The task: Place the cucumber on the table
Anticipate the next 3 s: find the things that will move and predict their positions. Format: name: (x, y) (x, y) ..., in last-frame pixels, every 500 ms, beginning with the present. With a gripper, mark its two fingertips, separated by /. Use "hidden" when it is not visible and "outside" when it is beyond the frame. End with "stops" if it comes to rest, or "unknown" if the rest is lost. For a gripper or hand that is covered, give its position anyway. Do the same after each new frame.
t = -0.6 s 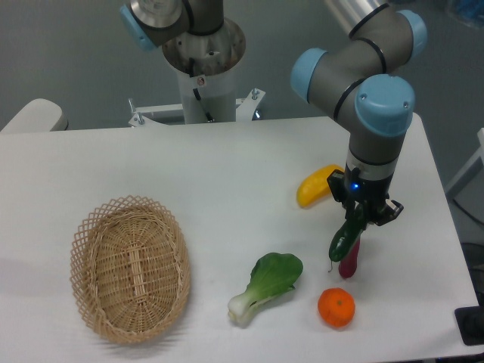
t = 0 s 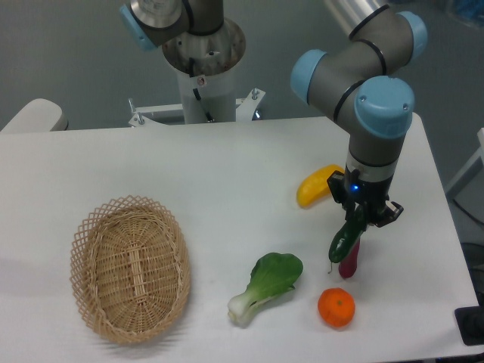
dark green cucumber: (351, 231) (311, 220) (272, 208) (249, 213) (248, 217) stops
gripper: (362, 225)/(354, 220) (339, 217)/(332, 212) (279, 200)/(274, 195) (254, 210)/(248, 206) (263, 219)/(242, 205) (297, 233)/(260, 212) (373, 232)/(328, 216)

